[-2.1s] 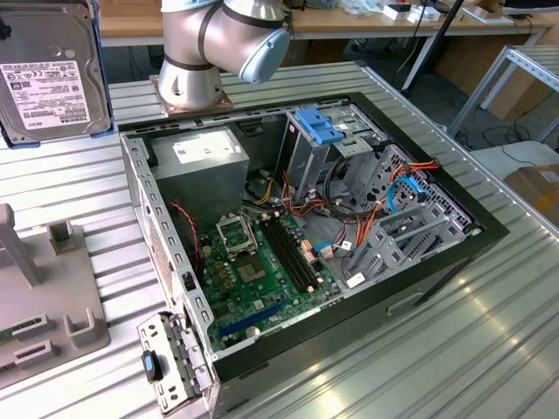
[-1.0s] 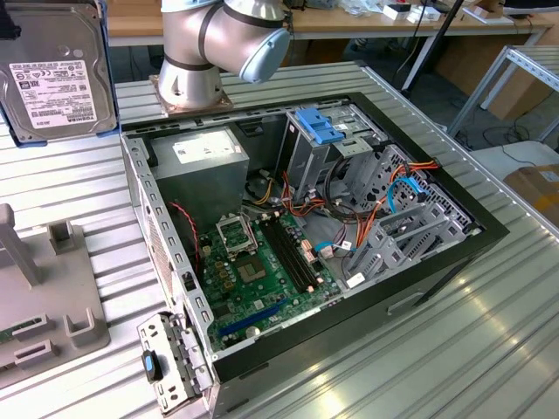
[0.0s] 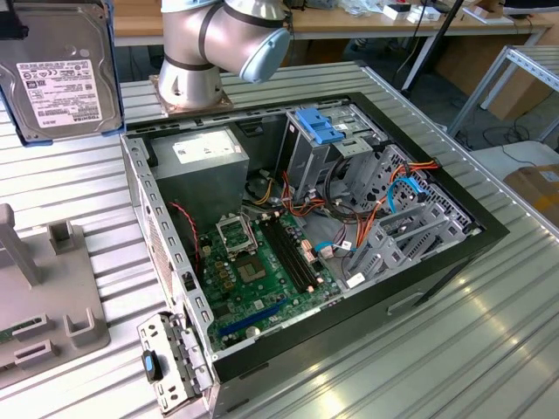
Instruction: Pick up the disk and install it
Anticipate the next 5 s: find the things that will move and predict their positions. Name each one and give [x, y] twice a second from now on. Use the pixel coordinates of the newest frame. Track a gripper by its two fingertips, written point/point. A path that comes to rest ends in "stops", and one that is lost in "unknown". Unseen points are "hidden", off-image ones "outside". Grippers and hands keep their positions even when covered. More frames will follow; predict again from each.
hard disk in blue caddy: [59, 70] [68, 70] [72, 69] [75, 69] [78, 68] [79, 68] [87, 67] [107, 66] [114, 65] [125, 65] [136, 64]
robot gripper: [13, 37]/[15, 29] [22, 36]/[23, 28] [27, 36]/[28, 28] [31, 36]/[32, 28] [34, 36]/[35, 28] [36, 36]/[37, 28] [46, 35]/[46, 27] [70, 34]/[70, 26] [79, 34]/[79, 26] [93, 33]/[91, 25] [106, 32]/[104, 24]

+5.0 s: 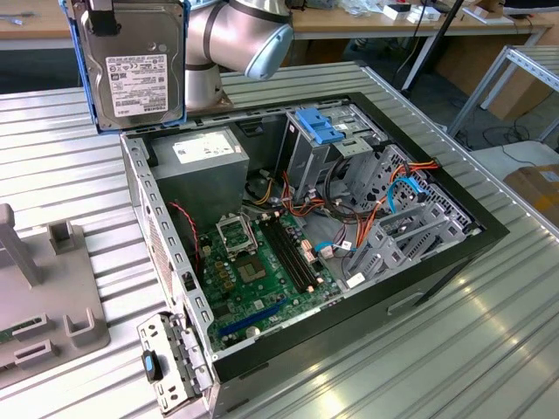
hard disk in blue caddy: [136, 64] [143, 64] [148, 63] [152, 63] [154, 63] [155, 63] [156, 62] [157, 62] stops
robot gripper: [106, 32]/[104, 24] [114, 32]/[112, 24] [121, 32]/[119, 24] [125, 31]/[123, 24] [128, 31]/[125, 24] [129, 31]/[126, 24] [130, 31]/[128, 24] [132, 31]/[129, 24] stops

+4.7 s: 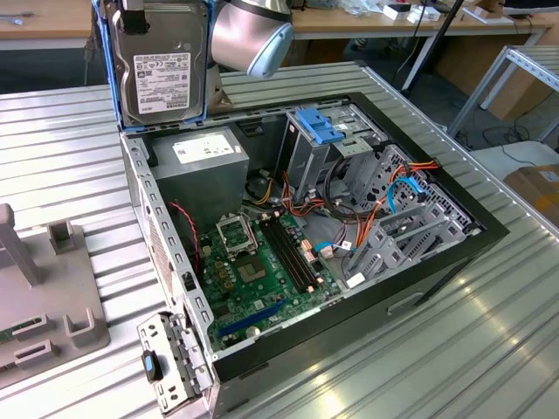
hard disk in blue caddy: [161, 62] [161, 62] [162, 62] [163, 62] [163, 62] [165, 62] [166, 62] [168, 61] [173, 61] [179, 60] [187, 59]
robot gripper: [135, 31]/[133, 24] [136, 31]/[134, 24] [138, 31]/[135, 24] [139, 31]/[136, 24] [140, 31]/[137, 24] [141, 31]/[139, 24] [142, 31]/[140, 24] [145, 31]/[143, 23] [151, 31]/[148, 23] [158, 31]/[155, 23] [167, 30]/[163, 22]

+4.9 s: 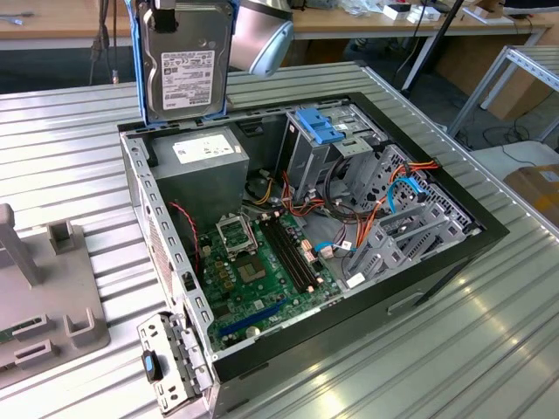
hard disk in blue caddy: [186, 59] [190, 59] [192, 58] [194, 58] [194, 58] [195, 58] [196, 58] [197, 58] [200, 57] [203, 56] [208, 55]
robot gripper: [166, 30]/[162, 22] [170, 29]/[167, 21] [173, 29]/[170, 21] [175, 29]/[171, 21] [175, 29]/[171, 21] [175, 29]/[172, 21] [177, 28]/[173, 21] [179, 28]/[176, 20] [182, 27]/[178, 19] [186, 27]/[182, 19] [192, 26]/[188, 18]

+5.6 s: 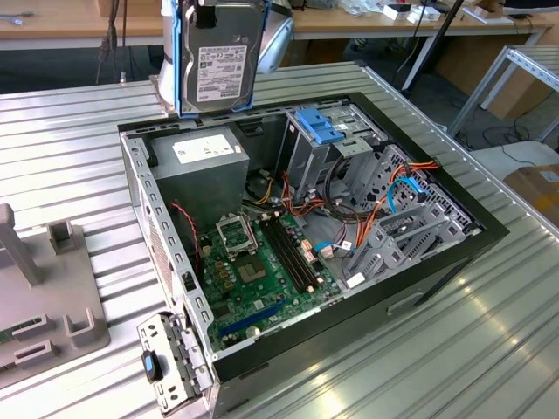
hard disk in blue caddy: [220, 54] [227, 58] [236, 68] [244, 77] [252, 86] [253, 87] [255, 89] [257, 91] [260, 91] [265, 91] [271, 90]
robot gripper: [205, 25]/[201, 17] [213, 30]/[209, 22] [222, 40]/[217, 32] [231, 49]/[226, 41] [240, 58]/[235, 50] [242, 60]/[237, 52] [244, 62]/[238, 54] [246, 64]/[240, 56] [249, 65]/[243, 56] [255, 65]/[249, 56] [261, 64]/[255, 55]

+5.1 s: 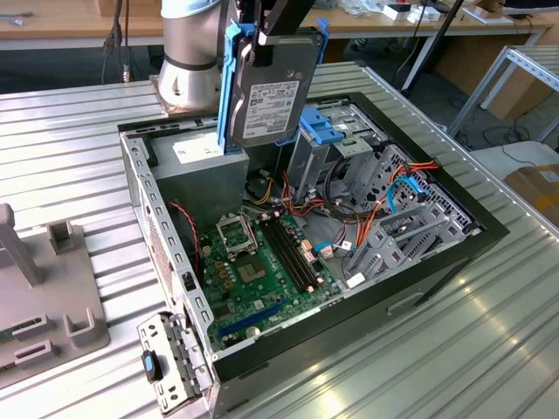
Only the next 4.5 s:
hard disk in blue caddy: [272, 90] [277, 93] [282, 96] [286, 98] [287, 99] [289, 100] [291, 102] [295, 108] [304, 119] [312, 129]
robot gripper: [262, 64]/[256, 55] [268, 67]/[262, 58] [273, 69]/[267, 61] [278, 72]/[272, 63] [280, 74]/[274, 65] [282, 75]/[275, 66] [284, 78]/[278, 68] [289, 84]/[282, 74] [299, 96]/[292, 86] [308, 107]/[301, 96]

